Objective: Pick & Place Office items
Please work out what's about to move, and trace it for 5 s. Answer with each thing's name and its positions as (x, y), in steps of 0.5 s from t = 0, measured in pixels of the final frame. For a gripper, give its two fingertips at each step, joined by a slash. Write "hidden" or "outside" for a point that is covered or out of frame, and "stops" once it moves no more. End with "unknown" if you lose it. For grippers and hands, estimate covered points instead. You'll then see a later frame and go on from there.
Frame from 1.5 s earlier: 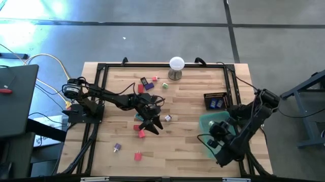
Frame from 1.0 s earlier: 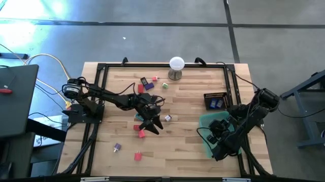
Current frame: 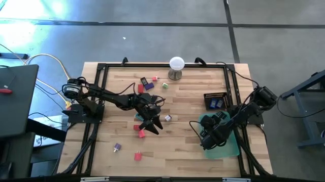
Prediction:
robot's left gripper: (162, 130)/(159, 135) (163, 130)/(159, 135) (163, 129)/(159, 135) (163, 129)/(159, 135) (163, 129)/(159, 135) (163, 129)/(159, 135) (163, 129)/(159, 135) (164, 127)/(161, 133) (164, 121)/(162, 129) (151, 105)/(153, 114) (148, 100)/(154, 107)
robot's right gripper: (207, 120)/(210, 117) (211, 120)/(214, 116) (209, 121)/(212, 117) (211, 118)/(214, 114) (210, 119)/(214, 114) (210, 119)/(214, 114) (209, 119)/(215, 114) (211, 119)/(220, 110) (202, 122)/(211, 111) (195, 122)/(203, 110) (194, 122)/(202, 110)

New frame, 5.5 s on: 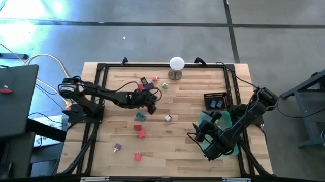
dark blue ink pad: (153, 100) (153, 100) (153, 100) (154, 100) (157, 103) (160, 119) (162, 127) stops
robot's left gripper: (150, 97)/(155, 103) (150, 98)/(156, 104) (150, 97)/(156, 103) (152, 98)/(156, 102) (154, 101)/(156, 105) (160, 118)/(160, 124) (160, 122)/(160, 128) stops
robot's right gripper: (194, 122)/(202, 111) (192, 124)/(200, 112) (192, 124)/(200, 113) (192, 124)/(199, 113) (188, 129)/(195, 116) (178, 140)/(180, 125) (165, 134)/(166, 119) (163, 136)/(164, 121) (161, 135)/(161, 122) (161, 131)/(161, 124) (161, 130)/(161, 125)

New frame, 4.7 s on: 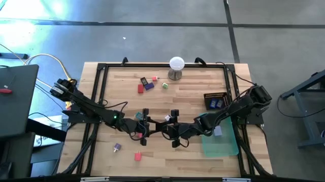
dark blue ink pad: (162, 127) (162, 126) (162, 126) (165, 128) (183, 118) (201, 110) (209, 105) (213, 104) hidden hidden hidden
robot's left gripper: (161, 124)/(161, 130) (161, 122)/(161, 129) (161, 121)/(161, 128) (161, 119)/(161, 131) (161, 118)/(161, 130) (161, 116)/(161, 128) stops
robot's right gripper: (161, 130)/(161, 125) (162, 130)/(161, 125) (162, 130)/(162, 125) (164, 131)/(164, 126) (181, 118)/(182, 114) (201, 109)/(204, 105) (208, 105)/(212, 101) (217, 103)/(221, 100) (213, 100)/(219, 99) (213, 100)/(219, 99) (214, 98)/(220, 96)

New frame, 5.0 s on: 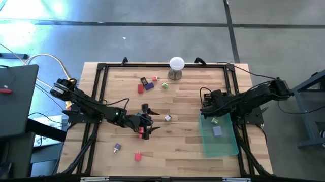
robot's left gripper: (160, 115)/(161, 127) (160, 115)/(160, 127) (158, 114)/(159, 126) (159, 114)/(161, 124) (165, 115)/(167, 125) (167, 112)/(170, 122) (166, 113)/(169, 123) (167, 112)/(170, 121) (168, 113)/(170, 121) (168, 117)/(169, 120) (165, 113)/(166, 117)
robot's right gripper: (214, 98)/(220, 96) (217, 97)/(223, 95) (210, 94)/(215, 92) (197, 101)/(201, 97) (197, 101)/(201, 97) (196, 101)/(201, 97) (196, 101)/(201, 97) (196, 101)/(201, 97) (196, 102)/(200, 98) (195, 103)/(199, 99) (185, 111)/(189, 107)

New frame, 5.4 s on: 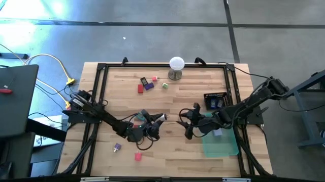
lavender and white stamp: (163, 118) (163, 117) (164, 119) (167, 121) (169, 121) (171, 119) stops
robot's left gripper: (164, 115)/(165, 118) (164, 114)/(165, 118) (164, 115)/(166, 118) (167, 119)/(168, 122) (172, 118)/(173, 122) (173, 117)/(174, 121) (174, 116)/(175, 120) (173, 119)/(174, 123) stops
robot's right gripper: (176, 121)/(178, 115) (175, 122)/(177, 116) (172, 121)/(177, 109) (171, 126)/(175, 114) (170, 127)/(174, 115) (169, 127)/(172, 114) (166, 129)/(168, 117) (165, 127)/(167, 118) (166, 126)/(167, 120) stops

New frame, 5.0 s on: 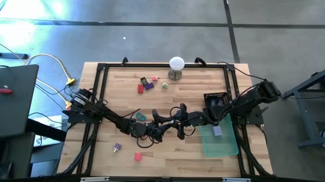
lavender and white stamp: (172, 121) (177, 119) (189, 119) (208, 122) hidden hidden hidden (208, 123) stops
robot's left gripper: (173, 119)/(173, 124) (173, 118)/(173, 125) (169, 110)/(172, 120) (172, 114)/(174, 125) (172, 113)/(174, 125) (172, 114)/(174, 125) (172, 114)/(174, 125) (170, 115)/(170, 126) (154, 108)/(154, 118) (143, 108)/(140, 119) (142, 112)/(140, 122)
robot's right gripper: (167, 124)/(167, 120) (168, 122)/(169, 118) (186, 120)/(188, 116) (206, 123)/(208, 120) (209, 124)/(213, 122) (207, 122)/(211, 119) (206, 120)/(211, 117) (204, 118)/(208, 115) (202, 119)/(206, 115) stops

